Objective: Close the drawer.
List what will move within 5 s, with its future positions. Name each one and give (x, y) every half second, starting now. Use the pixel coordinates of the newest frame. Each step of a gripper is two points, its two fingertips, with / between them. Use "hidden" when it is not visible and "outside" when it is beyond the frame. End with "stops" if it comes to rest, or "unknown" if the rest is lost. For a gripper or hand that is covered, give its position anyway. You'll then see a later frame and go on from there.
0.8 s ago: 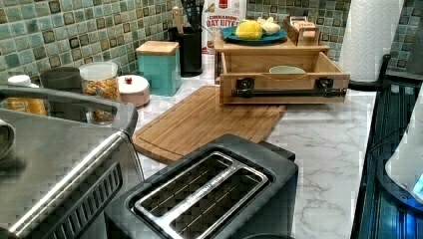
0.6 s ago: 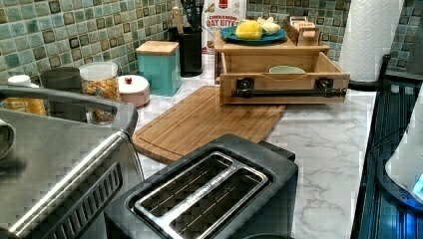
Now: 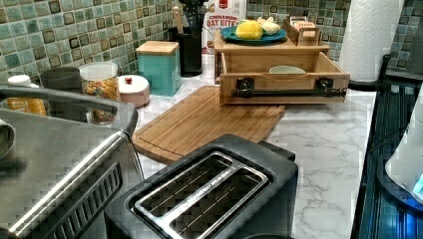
black robot gripper: (196, 34)/(200, 34) (207, 55)/(212, 54) (218, 66)/(222, 66) (233, 77)/(238, 77) (259, 90)/(263, 90) (285, 104)/(290, 103) (297, 108)/(301, 108) (289, 107)/(294, 107) (285, 116)/(290, 116) (287, 112)/(292, 112) (290, 108)/(294, 108)

